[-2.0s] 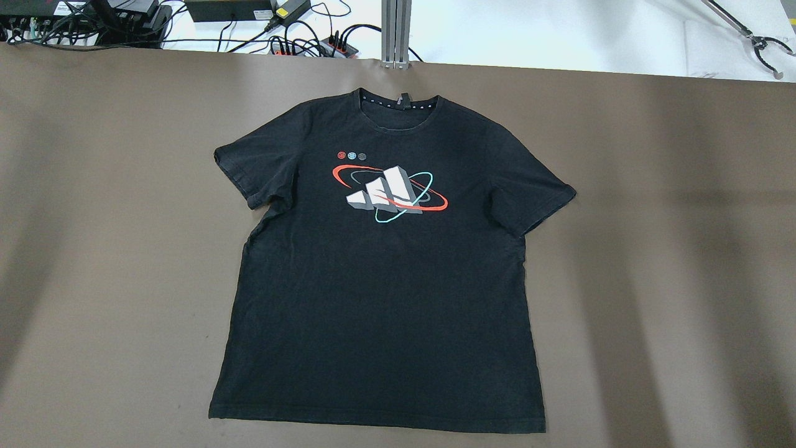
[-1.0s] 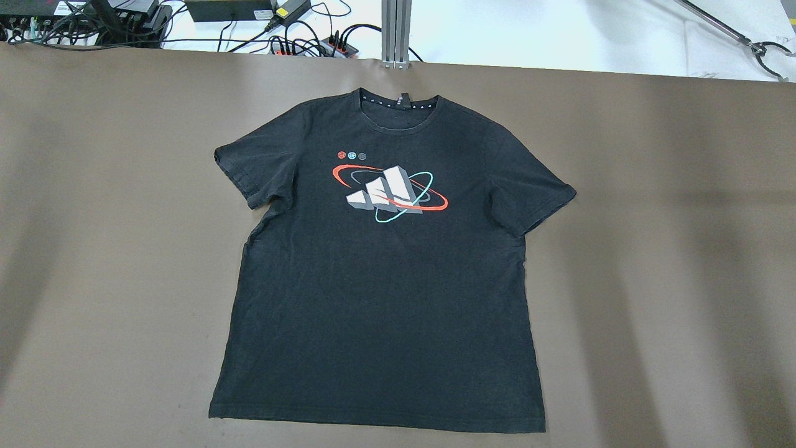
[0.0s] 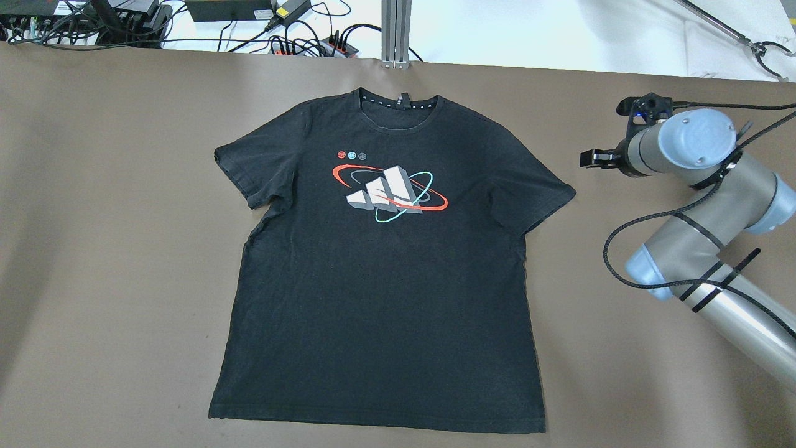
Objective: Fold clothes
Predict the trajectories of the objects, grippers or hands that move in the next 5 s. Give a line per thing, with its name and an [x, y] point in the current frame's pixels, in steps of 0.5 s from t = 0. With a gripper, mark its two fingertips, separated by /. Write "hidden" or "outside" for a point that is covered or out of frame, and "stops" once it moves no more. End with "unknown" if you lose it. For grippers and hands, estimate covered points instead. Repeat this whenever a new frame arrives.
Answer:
robot's left gripper: outside outside outside outside outside outside outside outside [83, 118]/[122, 128] [178, 138]/[205, 145] [204, 143]/[225, 149]
robot's right gripper: [586, 161]/[628, 161] [561, 171]/[595, 173] [561, 177]/[590, 178] [557, 188]/[570, 188] [550, 185]/[551, 185] [493, 162]/[493, 162] [464, 162]/[464, 162] [450, 172]/[464, 173] [439, 186]/[480, 187] [447, 191]/[488, 193] [450, 194]/[492, 195]

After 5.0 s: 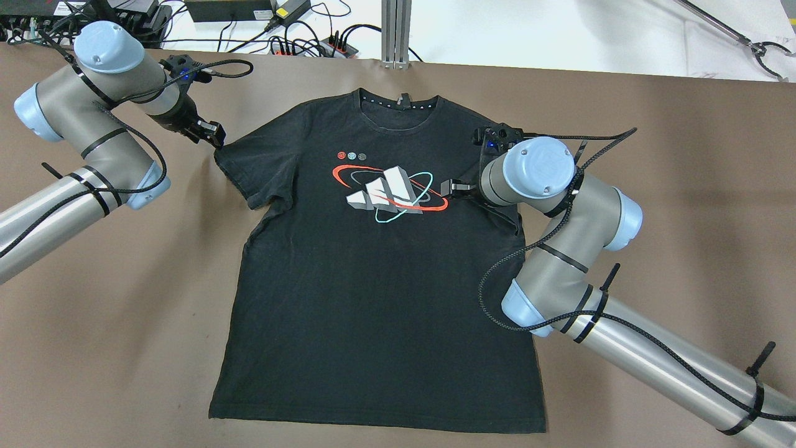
robot's left gripper: [204, 143]/[225, 149] [212, 154]/[227, 158] [223, 153]/[224, 153] [241, 144]/[242, 144] [300, 155]/[301, 155] [310, 171]/[311, 171] [301, 179]/[338, 177] [264, 243]/[306, 236] [255, 258]/[299, 251] [252, 262]/[296, 254] [250, 263]/[295, 256]
robot's right gripper: [451, 194]/[492, 195] [452, 194]/[493, 196] [452, 195]/[493, 196] [450, 200]/[491, 201] [461, 206]/[502, 207] [468, 210]/[509, 211] [474, 225]/[517, 229] [488, 316]/[531, 331] [525, 415]/[563, 433] [527, 432]/[559, 447] [531, 430]/[559, 441]

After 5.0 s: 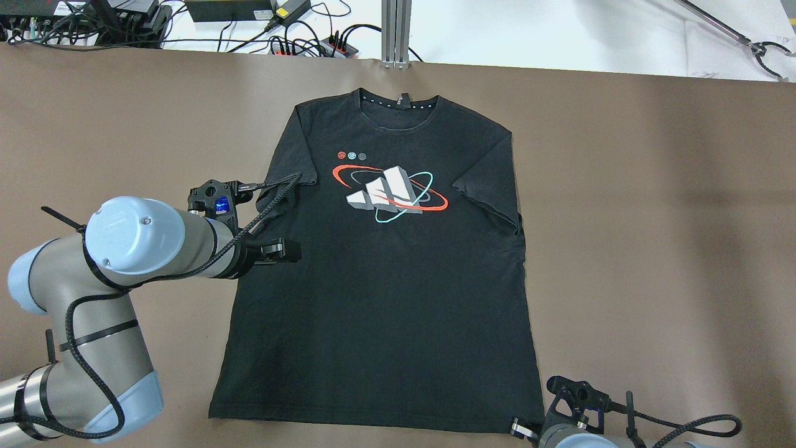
black printed T-shirt: [384, 268] [384, 268] [384, 268] [384, 268] [384, 268] [384, 268] [384, 268] [388, 278] [392, 264] [395, 236] [397, 218]
robot's left gripper: [250, 263]/[295, 256] [251, 264]/[295, 256] [242, 284]/[286, 270] [205, 387]/[248, 372] [201, 414]/[228, 405] [208, 417]/[225, 411] [218, 414]/[219, 414] [215, 426]/[216, 426] [226, 388]/[227, 388] [245, 273]/[246, 273] [219, 195]/[219, 194]
robot's right gripper: [531, 430]/[559, 441] [543, 430]/[544, 430] [541, 426]/[541, 426] [541, 432]/[541, 433] [538, 434]/[538, 435] [537, 434]/[537, 434] [538, 434]/[538, 434] outside [558, 408]/[559, 408] [557, 285]/[558, 285] [579, 207]/[580, 208]

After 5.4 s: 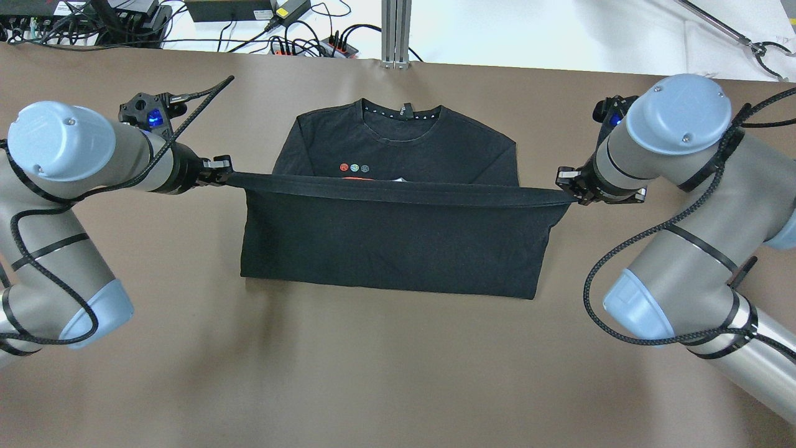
black printed T-shirt: [398, 205] [395, 198] [393, 190] [393, 189] [393, 189] [393, 189] [393, 189] [393, 189] [399, 197] [406, 207] [434, 277]
robot's left gripper: [229, 159]/[230, 158] [242, 135]/[242, 135] [258, 118]/[259, 118] [261, 115]/[263, 114] [247, 115]/[261, 111] [244, 111]/[260, 106] [235, 116]/[251, 111] stops
robot's right gripper: [573, 179]/[574, 179] [545, 151]/[546, 151] [542, 143]/[542, 143] [539, 142]/[540, 142] [519, 130]/[538, 136] [525, 204]/[552, 215] [512, 251]/[535, 265] [508, 262]/[530, 275] [518, 268]/[519, 268] [529, 290]/[530, 290] [516, 406]/[517, 407]

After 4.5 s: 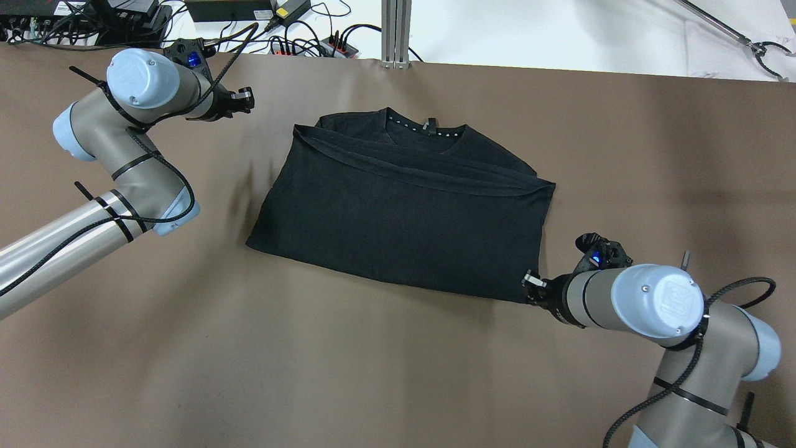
black printed T-shirt: [407, 208] [435, 282] [438, 343] [438, 343] [438, 343] [438, 343] [438, 343] [438, 343] [433, 339] [395, 302] [385, 265]
robot's left gripper: [231, 114]/[247, 110] [235, 113]/[251, 108] [232, 125]/[249, 119] [232, 188]/[259, 174] [254, 271]/[283, 255] [267, 285]/[292, 271] [271, 284]/[287, 275] [272, 284]/[287, 276] [276, 273]/[278, 273] [259, 196]/[261, 195] [316, 119]/[317, 118]
robot's right gripper: [529, 294]/[530, 294] [513, 418]/[514, 418] outside outside [465, 371]/[510, 396] [463, 347]/[508, 369] [469, 333]/[512, 355] [471, 330]/[514, 352] [471, 330]/[515, 352] [471, 326]/[514, 348] [478, 307]/[520, 329]

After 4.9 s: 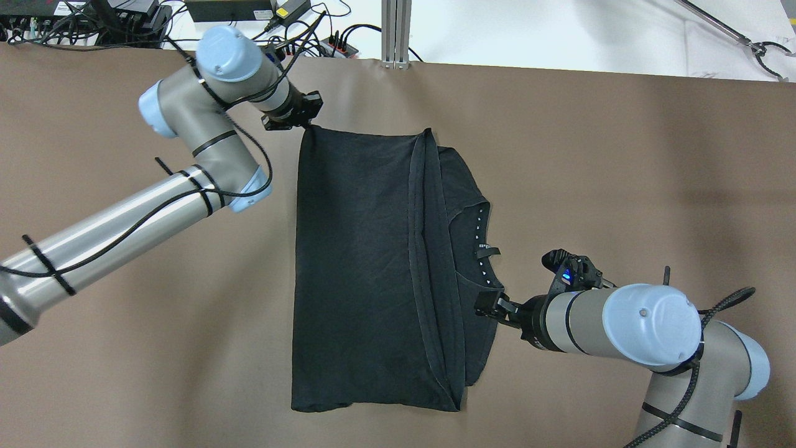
black printed T-shirt: [384, 268] [386, 258] [384, 258] [384, 258] [384, 258] [384, 258] [385, 258] [397, 277] [399, 289] stops
robot's left gripper: [305, 129]/[306, 129] [336, 111]/[346, 107] [302, 126]/[337, 111] [276, 144]/[312, 131] [273, 147]/[309, 134] stops
robot's right gripper: [477, 310]/[519, 333] [474, 294]/[515, 317] [430, 297]/[475, 309] [409, 340]/[431, 334] [410, 353]/[427, 346] [407, 361]/[420, 355] [423, 347]/[423, 347] [456, 385]/[456, 385] [458, 394]/[462, 393] [441, 384]/[482, 390] [438, 398]/[477, 425]

